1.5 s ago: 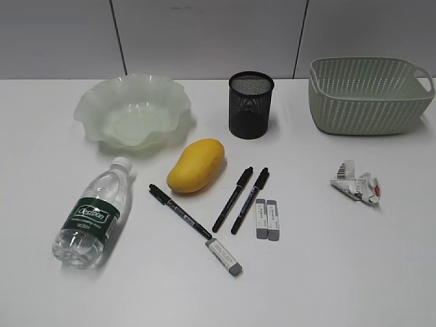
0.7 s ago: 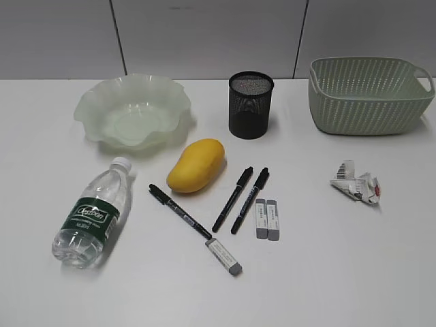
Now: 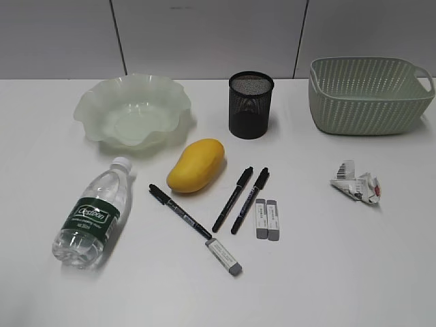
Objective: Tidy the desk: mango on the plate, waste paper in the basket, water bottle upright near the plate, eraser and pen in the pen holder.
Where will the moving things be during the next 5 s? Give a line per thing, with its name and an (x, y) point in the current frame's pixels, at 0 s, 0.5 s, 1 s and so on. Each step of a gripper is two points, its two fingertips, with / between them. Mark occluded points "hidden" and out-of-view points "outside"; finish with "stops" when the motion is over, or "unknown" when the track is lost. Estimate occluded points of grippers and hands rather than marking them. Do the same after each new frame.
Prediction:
yellow mango: (196, 166) (196, 166) (196, 166) (196, 164) (188, 147) (141, 72) (142, 116) stops
robot's left gripper: outside (15, 164)/(51, 166) (165, 134)/(194, 145) (183, 151)/(209, 166) (191, 119)/(218, 130) (126, 76)/(154, 81) (126, 102)/(156, 109) (77, 64)/(108, 72) outside outside outside

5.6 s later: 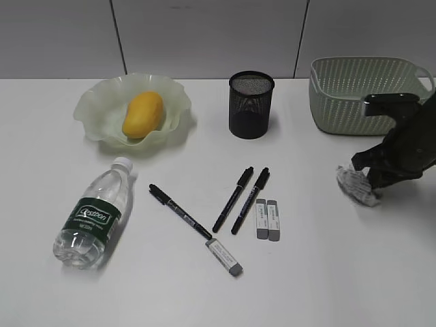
crumpled waste paper: (358, 185) (357, 190) (356, 192) (358, 191) (361, 167) (361, 112) (361, 58) hidden hidden hidden hidden
robot's right gripper: (372, 182)/(381, 181) (402, 104)/(409, 103) (359, 182)/(386, 169) (352, 192)/(378, 179) (354, 203)/(370, 194) (363, 125)/(366, 123) (350, 72)/(365, 69) (374, 55)/(397, 51) outside outside outside

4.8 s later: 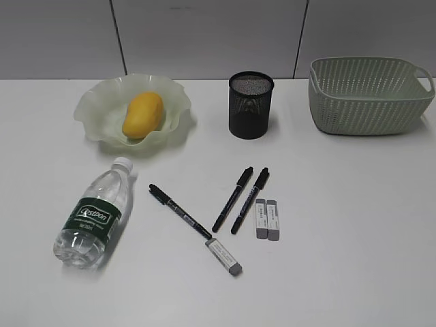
water bottle with green label: (93, 215) (93, 215) (93, 215) (90, 216) (84, 166) (92, 143) (100, 151) stops
robot's left gripper: outside outside/(7, 164) (80, 161)/(120, 171) (101, 183)/(127, 189) (76, 145)/(98, 149) (74, 123)/(96, 129) (84, 124)/(106, 130) (59, 79)/(95, 91) outside outside outside

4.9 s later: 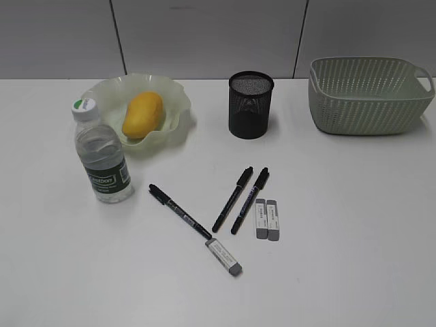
black marker pen: (250, 200) (250, 200) (250, 200) (254, 201) (257, 203) (256, 159) (252, 85) (249, 19) (246, 84) (249, 94) (253, 97)
grey and white eraser: (262, 219) (262, 219) (262, 219) (268, 220) (274, 221) stops
grey and white eraser: (272, 220) (272, 220) (272, 220) (280, 220) (287, 220) stops
robot's right gripper: outside (400, 179)/(416, 176) (268, 159)/(286, 161) (251, 165)/(269, 168) (255, 177)/(270, 179) (256, 158)/(264, 159) outside outside (240, 54)/(250, 51) (291, 41)/(323, 26) outside

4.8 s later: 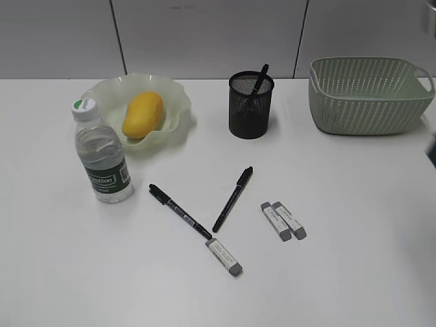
black marker pen: (233, 199) (233, 199) (233, 199) (233, 199) (233, 199) (240, 178) (261, 119) (274, 57) (261, 64) (248, 92) (247, 95)
robot's left gripper: outside outside (41, 158)/(70, 163) (200, 163)/(224, 172) (225, 166)/(246, 176) (229, 176)/(243, 184) (268, 105)/(274, 108) outside (260, 44)/(268, 46) (239, 18)/(263, 20) (82, 112)/(99, 120)
robot's right gripper: (426, 142)/outside outside stops

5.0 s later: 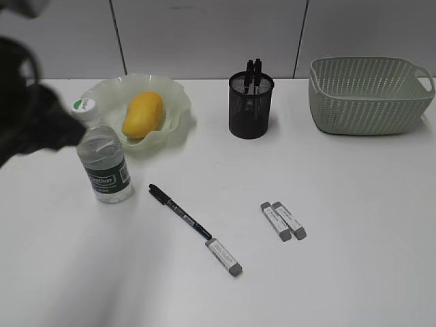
black marker pen: (180, 211) (180, 211) (180, 211) (180, 211) (180, 211) (196, 139) (225, 47) (252, 58) (251, 95) stops
robot's left gripper: (58, 124)/(76, 133) outside outside outside outside outside outside outside outside outside outside
robot's right gripper: outside outside (349, 140)/(372, 127) (179, 173)/(197, 157) (167, 207)/(183, 191) (183, 174)/(187, 170) (242, 25)/(247, 24) (247, 47)/(262, 44) (282, 77)/(306, 69) outside outside

